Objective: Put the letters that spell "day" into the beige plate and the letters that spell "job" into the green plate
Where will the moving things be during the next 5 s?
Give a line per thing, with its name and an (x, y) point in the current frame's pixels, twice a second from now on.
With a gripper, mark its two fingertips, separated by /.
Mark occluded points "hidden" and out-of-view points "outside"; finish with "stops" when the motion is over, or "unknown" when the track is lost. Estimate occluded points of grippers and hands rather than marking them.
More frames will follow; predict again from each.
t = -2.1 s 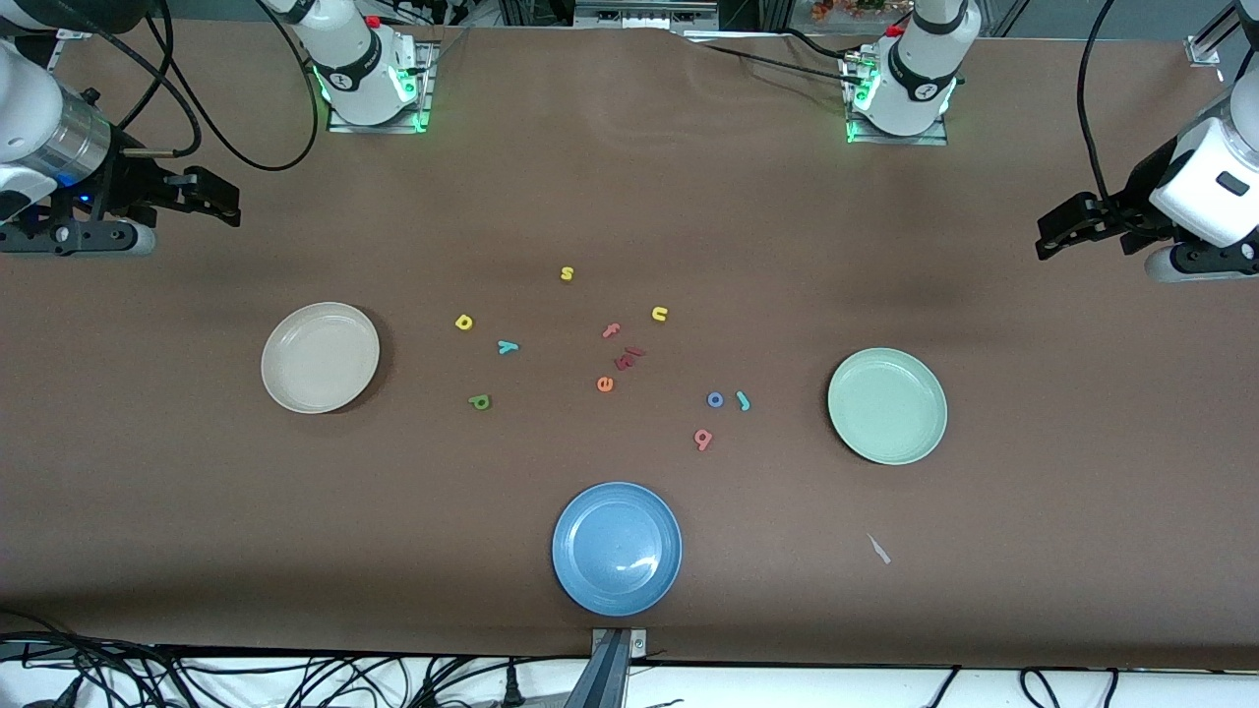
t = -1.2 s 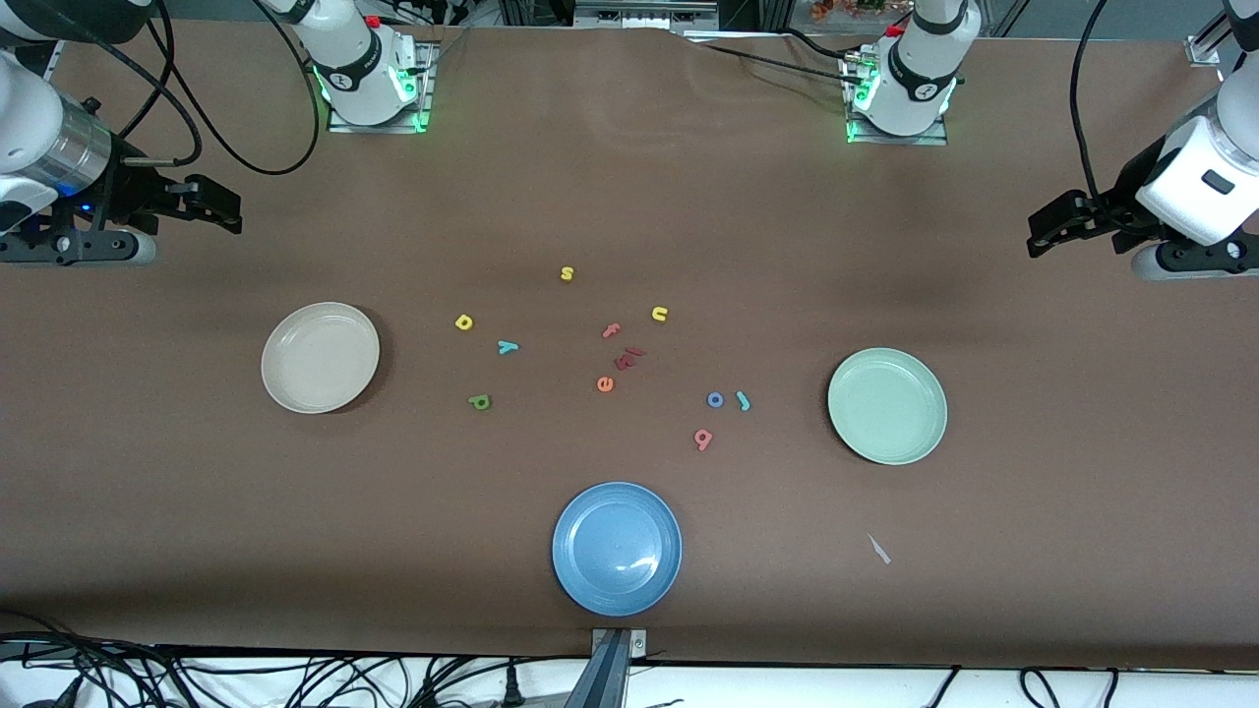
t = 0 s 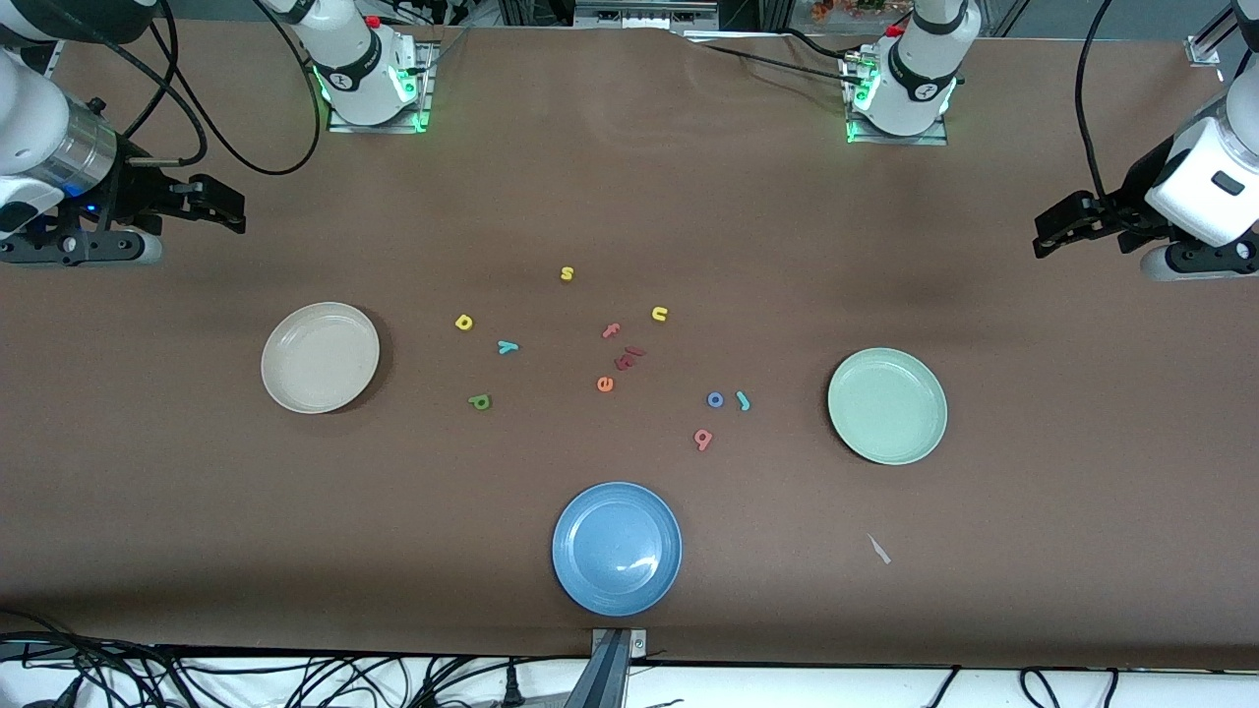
robot's left gripper: (1038, 248)/(1115, 243) (1042, 249)/(1119, 243) (1042, 249)/(1119, 243) (1042, 249)/(1119, 243) (1042, 249)/(1119, 243) (1042, 249)/(1119, 243) (1042, 249)/(1119, 243) (1042, 249)/(1119, 243) (1042, 248)/(1118, 243) (989, 255)/(1065, 255) (889, 284)/(962, 295)
robot's right gripper: (164, 229)/(240, 227) (163, 228)/(239, 227) (162, 228)/(239, 226) (162, 228)/(239, 226) (162, 228)/(239, 226) (162, 228)/(239, 226) (162, 228)/(239, 226) (163, 228)/(239, 226) (164, 227)/(239, 225) (166, 226)/(242, 224) (230, 230)/(303, 223)

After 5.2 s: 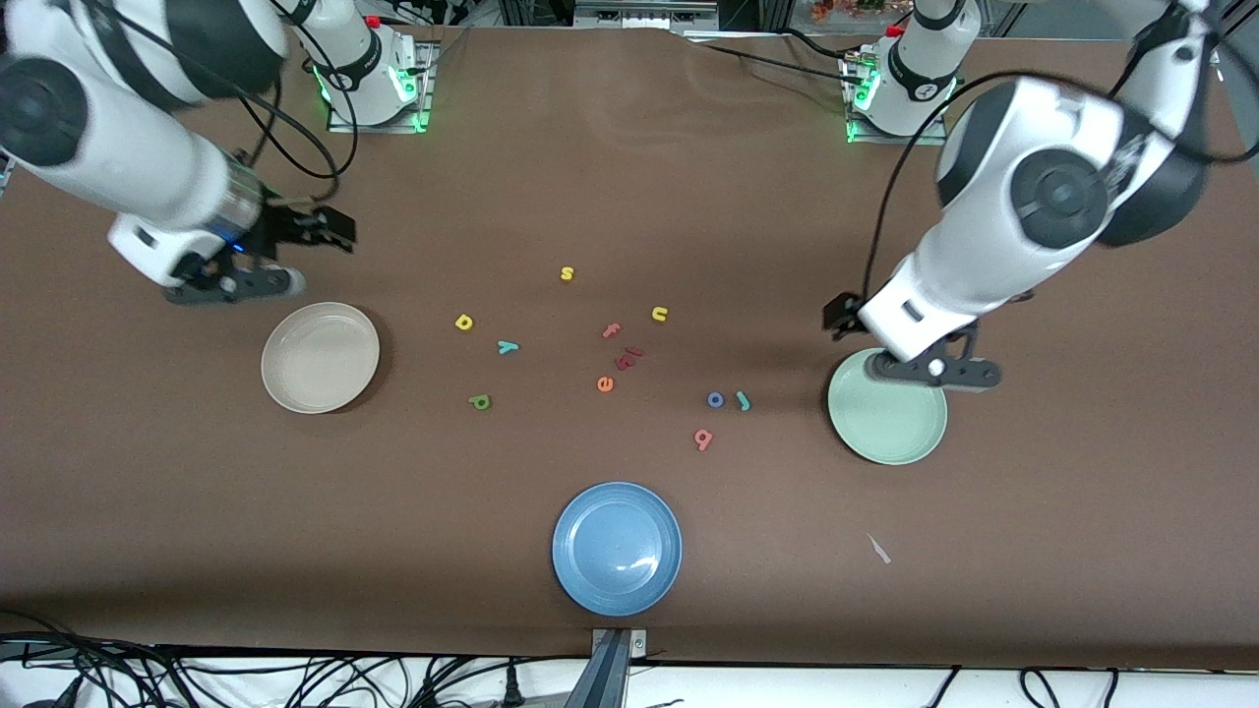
yellow letter d: (464, 323) (464, 323) hidden hidden hidden hidden hidden (456, 293) stops
teal letter j: (744, 399) (744, 399) hidden hidden hidden hidden hidden hidden hidden hidden (881, 395)
robot's left gripper: (839, 332)/(908, 338) (759, 393)/(817, 380) (722, 391)/(773, 375) (734, 389)/(753, 381) (734, 396)/(751, 389) (740, 394)/(744, 392) (811, 381)/(815, 380) (899, 391)/(904, 389) (875, 392)/(906, 383) (780, 397)/(828, 376) (703, 400)/(744, 373)
robot's right gripper: (277, 254)/(346, 247) (400, 313)/(458, 312) (433, 326)/(484, 325) (445, 330)/(493, 329) (448, 330)/(484, 329) (447, 328)/(475, 328) (444, 330)/(466, 330) (450, 330)/(461, 330) (452, 330)/(461, 330) (439, 319)/(472, 322) (421, 291)/(469, 296)

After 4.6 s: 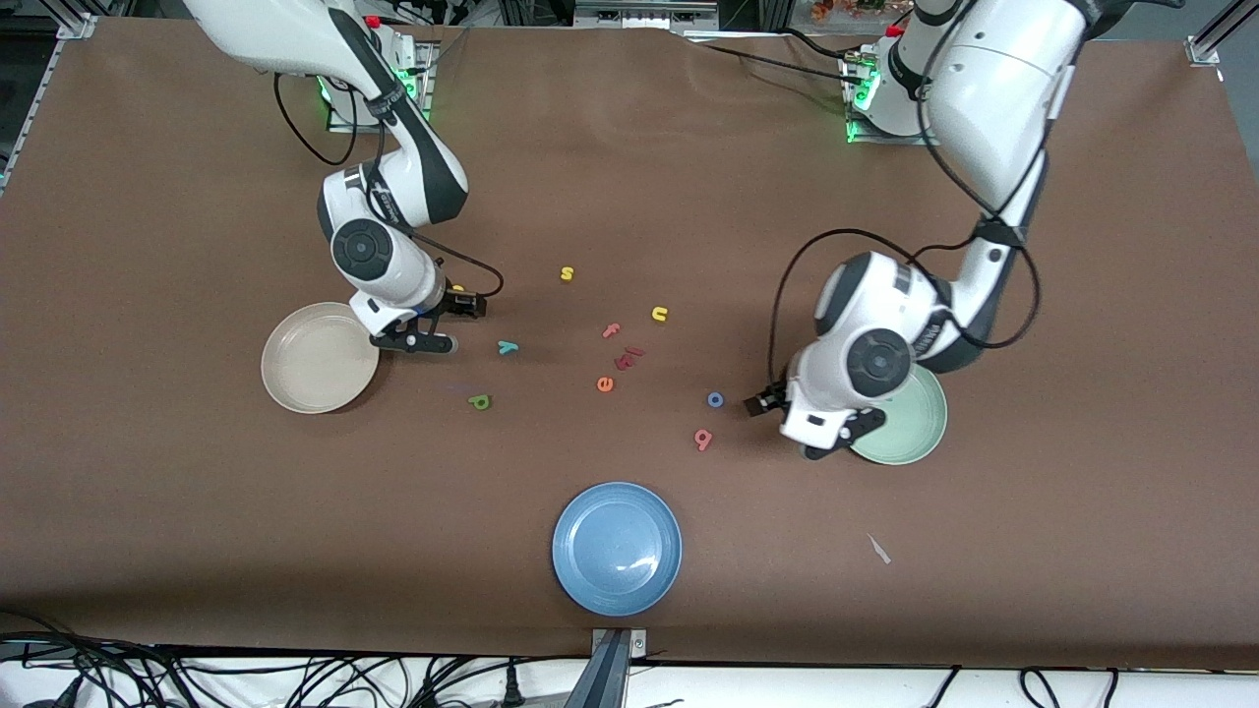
robot's left gripper: (761, 400)/(808, 376) (703, 402)/(744, 375) (704, 402)/(728, 386) (710, 399)/(721, 392) (743, 399)/(754, 391) (822, 402)/(835, 397) (867, 397)/(881, 393) (873, 394)/(886, 390) (865, 394)/(886, 388) (847, 404)/(898, 391) (822, 410)/(875, 399)
robot's right gripper: (432, 312)/(472, 315) (424, 289)/(470, 294) (435, 286)/(476, 290) (438, 290)/(478, 294) (445, 293)/(473, 295) (451, 294)/(467, 296) (451, 297)/(465, 298) (375, 330)/(391, 330) (326, 355)/(348, 353) (351, 364)/(404, 362) (412, 378)/(465, 377)

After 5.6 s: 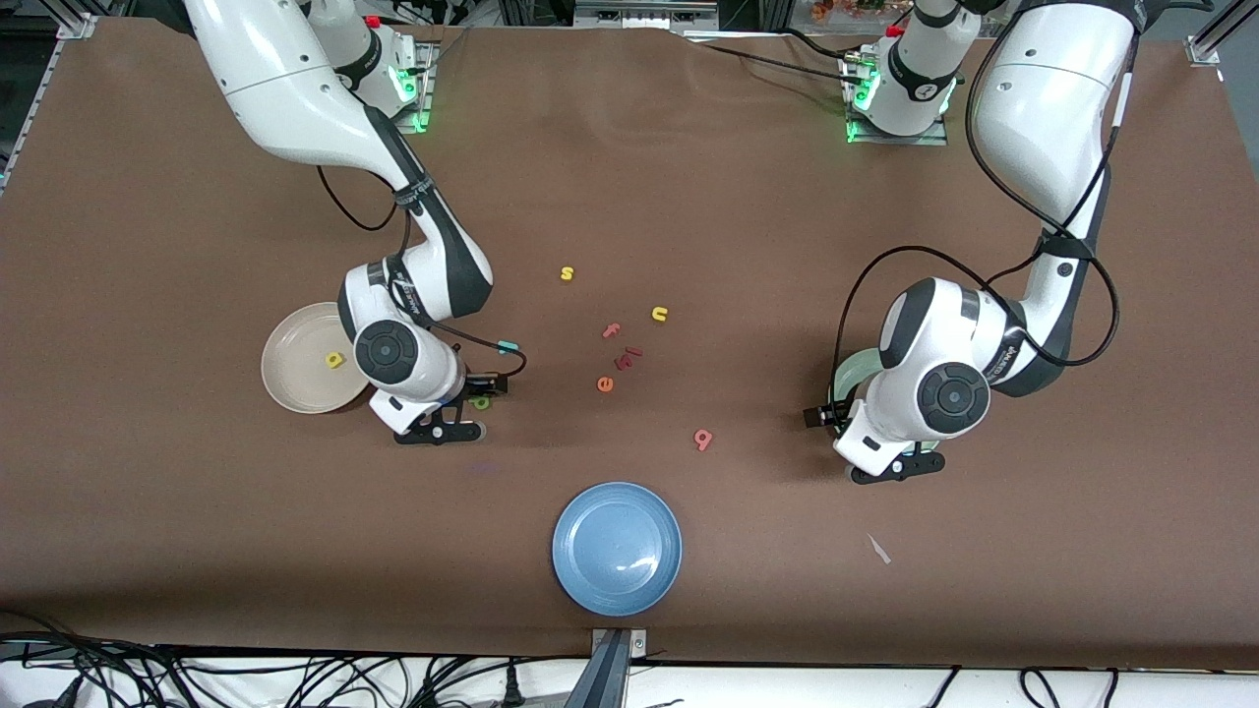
robot's left gripper: (819, 414)/(873, 404) (799, 417)/(854, 410) (760, 414)/(818, 419) (738, 419)/(793, 433) (704, 414)/(758, 432) (672, 421)/(719, 448) (675, 416)/(715, 450) (676, 414)/(714, 448) (680, 415)/(714, 446) (694, 431)/(705, 441) (707, 425)/(718, 435)
robot's right gripper: (440, 393)/(492, 391) (444, 394)/(495, 392) (447, 393)/(498, 390) (451, 393)/(501, 390) (456, 394)/(495, 392) (460, 395)/(494, 394) (463, 396)/(494, 395) (467, 398)/(491, 397) (469, 398)/(488, 397) (465, 397)/(485, 396) (402, 376)/(423, 374)

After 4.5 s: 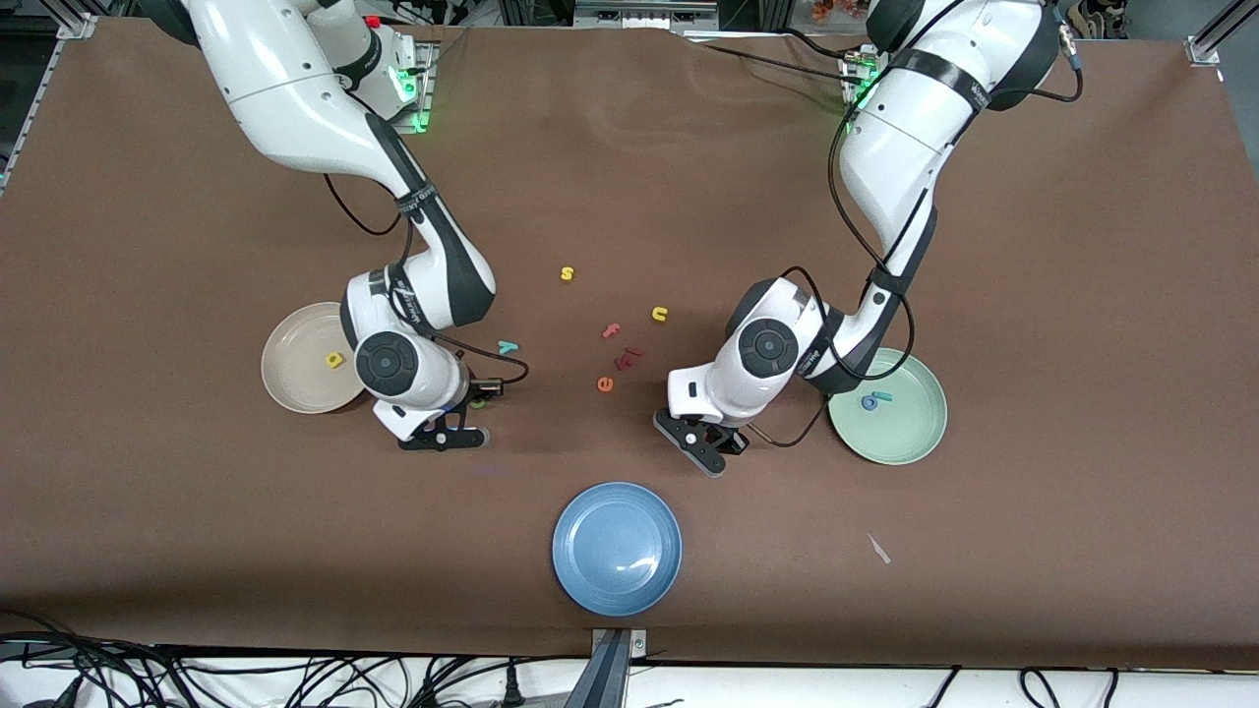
green letter a: (476, 401) hidden hidden hidden hidden (352, 348) stops
robot's left gripper: (694, 431)/(705, 441) (708, 424)/(720, 434) (780, 393)/(793, 403) (837, 397)/(849, 407) (840, 397)/(851, 407) (847, 387)/(881, 420) (833, 365)/(877, 406) (867, 343)/(928, 378) (962, 323)/(1038, 345) (1044, 280)/(1121, 287) (1038, 281)/(1115, 287)
robot's right gripper: (464, 396)/(484, 395) (398, 375)/(420, 372) (324, 352)/(345, 348) (327, 353)/(377, 347) (415, 335)/(467, 339) (465, 343)/(515, 350) (481, 347)/(528, 354) (488, 347)/(529, 354) (492, 346)/(526, 352) stops

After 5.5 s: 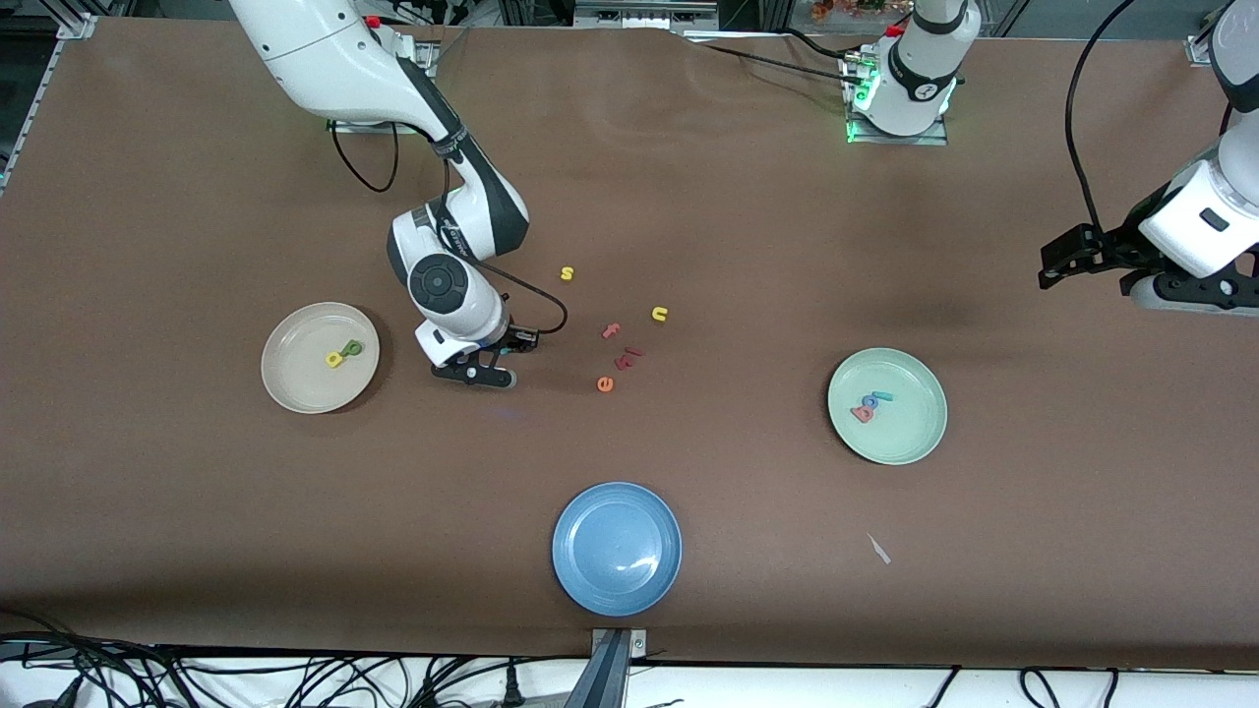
robot's left gripper: (1044, 280)/(1118, 285) (1050, 277)/(1125, 282) (1048, 282)/(1122, 287) (1053, 275)/(1128, 281) (1059, 276)/(1134, 280) (1064, 276)/(1141, 281) (1055, 277)/(1132, 283) (1067, 262)/(1146, 268) stops
robot's right gripper: (499, 345)/(519, 348) (453, 349)/(475, 351) (353, 351)/(375, 348) (315, 350)/(353, 342) (304, 341)/(361, 331) (307, 316)/(368, 306) (281, 280)/(350, 267) (187, 226)/(264, 220) (159, 219)/(235, 216) (147, 220)/(223, 218) (147, 220)/(223, 219)

